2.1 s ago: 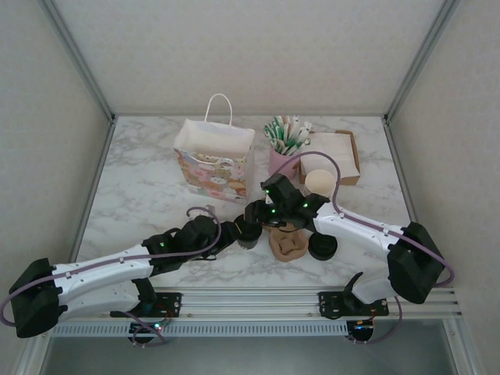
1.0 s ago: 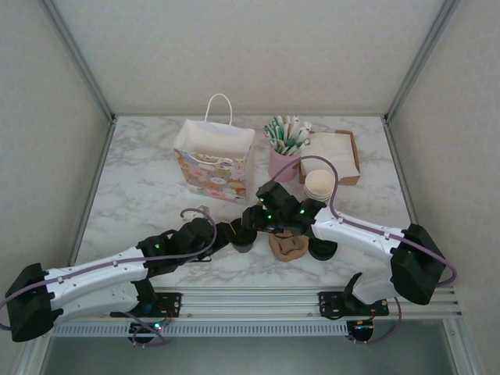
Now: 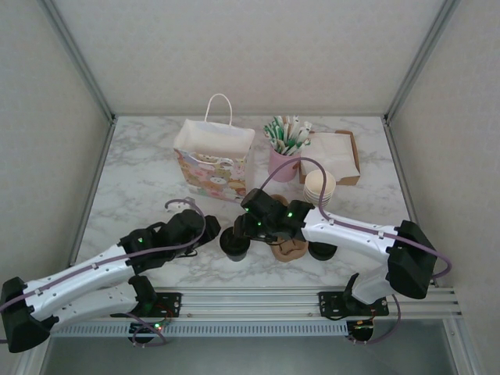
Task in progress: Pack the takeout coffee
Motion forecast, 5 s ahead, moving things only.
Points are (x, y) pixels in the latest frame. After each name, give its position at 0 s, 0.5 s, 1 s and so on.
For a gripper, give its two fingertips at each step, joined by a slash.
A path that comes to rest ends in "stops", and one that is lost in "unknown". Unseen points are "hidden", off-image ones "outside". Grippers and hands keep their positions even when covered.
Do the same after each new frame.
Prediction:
patterned paper bag: (215, 160) (215, 160) (215, 160) (213, 159) (211, 158) (211, 158) (211, 158) (211, 158) (209, 162) (207, 169) (207, 174)
robot's left gripper: (205, 228)/(216, 223) (196, 196)/(215, 186) (194, 168)/(205, 156) (192, 153)/(192, 153) (177, 156)/(177, 156) (167, 156)/(180, 146) (176, 147)/(187, 139) (177, 145)/(186, 139) (183, 141)/(184, 141) (182, 149)/(182, 148) (179, 154)/(189, 149)
robot's right gripper: (238, 231)/(253, 234) (239, 220)/(263, 218) (269, 202)/(294, 199) (278, 208)/(302, 204) (275, 216)/(295, 211) (273, 218)/(289, 214) (274, 217)/(290, 213) (275, 217)/(290, 213) (276, 218)/(291, 213) (276, 218)/(292, 213) (275, 221)/(288, 217)

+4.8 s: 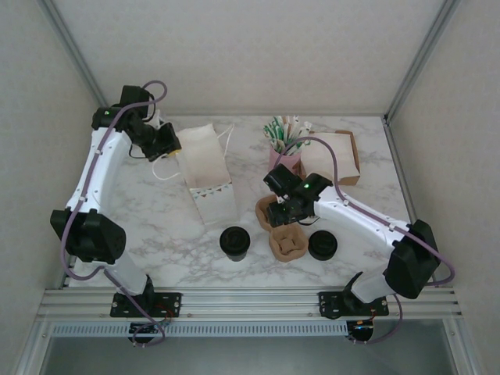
brown pulp cup carrier: (282, 228) (282, 228) (282, 228) (282, 228) (283, 228) (284, 223) (285, 206) (268, 177) (241, 151) (220, 138) (207, 136)
robot's left gripper: (182, 152)/(183, 152) (171, 151)/(189, 141) (140, 155)/(163, 142) (129, 173)/(151, 157) (132, 179)/(153, 163) (123, 179)/(146, 159) (108, 174)/(128, 152) (135, 198)/(144, 182) (171, 213)/(179, 199) (189, 217)/(198, 204) (190, 218)/(200, 204)
robot's right gripper: (275, 219)/(289, 215) (274, 222)/(287, 218) (274, 226)/(287, 221) (276, 226)/(286, 223) (278, 226)/(288, 223) (278, 222)/(288, 219) (279, 204)/(289, 202) (270, 172)/(281, 170) (237, 152)/(247, 149) (214, 139)/(224, 136) (204, 139)/(214, 135)

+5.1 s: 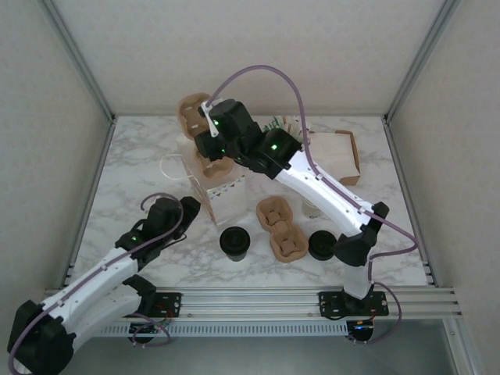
brown pulp cup carrier: (205, 136) (208, 147) (210, 155) (211, 162) (212, 165) (213, 166) (213, 170) (215, 174) (216, 180) hidden hidden
robot's left gripper: (185, 218)/(196, 204) (160, 206)/(177, 191) (149, 206)/(168, 190) (143, 203)/(163, 187) (140, 202)/(160, 185) stops
robot's right gripper: (201, 139)/(211, 135) (202, 148)/(211, 143) (206, 159)/(215, 154) (209, 165)/(217, 159) (210, 171)/(219, 166) (212, 172)/(220, 167) (212, 178)/(220, 173) (214, 181)/(222, 176) (214, 186)/(222, 181) (218, 195)/(226, 190) (215, 197)/(227, 189)

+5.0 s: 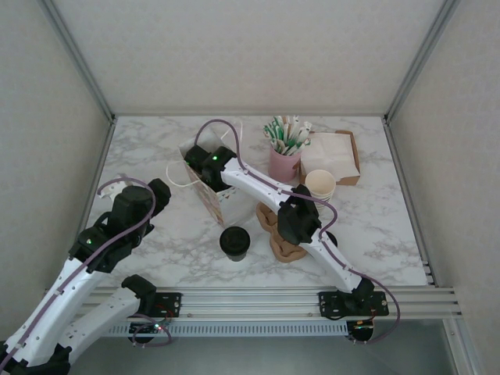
robot's left gripper: (138, 201)/(158, 184) (138, 201)/(158, 184) (142, 203)/(162, 186) (145, 207)/(165, 191) (148, 214)/(168, 199) (146, 218)/(166, 202) (144, 220)/(164, 204) stops
robot's right gripper: (215, 197)/(227, 190) (213, 190)/(226, 182) (209, 157)/(224, 150) (235, 161)/(252, 152) (263, 206)/(284, 193) (238, 247)/(261, 231) (222, 245)/(251, 241) (224, 244)/(253, 243) (222, 242)/(249, 241) stops

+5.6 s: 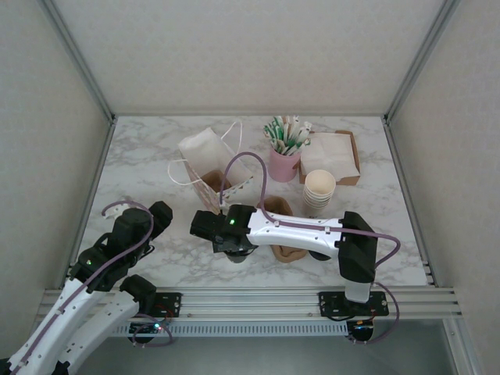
black lidded coffee cup: (236, 246) (241, 249) (240, 250) (240, 250) (240, 250) (241, 248) (238, 234) (223, 196) (214, 176) (208, 166) (207, 173)
robot's left gripper: (143, 223)/(163, 206) (143, 223)/(163, 206) (143, 223)/(163, 206) (143, 223)/(163, 206) (144, 223)/(164, 207) (144, 223)/(164, 206) (139, 214)/(161, 197) (120, 182)/(141, 162) (135, 169)/(156, 151) (146, 156)/(167, 142) (165, 150)/(185, 139)
robot's right gripper: (224, 241)/(247, 238) (228, 247)/(251, 242) (227, 248)/(252, 243) (225, 248)/(252, 242) (227, 247)/(252, 242) (228, 246)/(251, 241) (233, 237)/(254, 229) (222, 207)/(243, 192) (198, 159)/(220, 144) (202, 161)/(221, 149) (203, 174)/(220, 161)

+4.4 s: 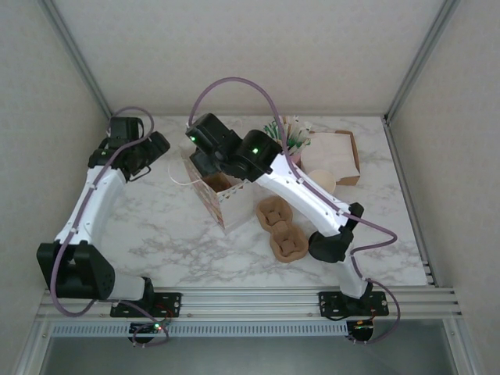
patterned paper bag: (216, 178) (216, 180) (216, 181) (223, 196) (225, 203) stops
brown pulp cup carrier: (220, 191) (220, 191) hidden (229, 216) stops
black lidded coffee cup: (208, 164) (207, 172) (209, 179) (214, 190) (216, 195) (217, 197) (218, 200) stops
robot's left gripper: (144, 160)/(165, 145) (161, 151)/(181, 139) (177, 151)/(195, 141) (183, 164)/(202, 155) (175, 175)/(196, 166) (167, 177)/(189, 167) (163, 181)/(184, 170) (161, 190)/(182, 179) (162, 193)/(182, 182) (160, 191)/(180, 179) (155, 188)/(175, 175)
robot's right gripper: (203, 158)/(222, 145) (203, 172)/(221, 160) (206, 182)/(222, 170) (208, 188)/(225, 176) (208, 194)/(225, 181) (211, 199)/(227, 186) (212, 200)/(227, 187) (208, 202)/(222, 188) (208, 201)/(222, 188) (209, 201)/(223, 188) (212, 201)/(228, 190)

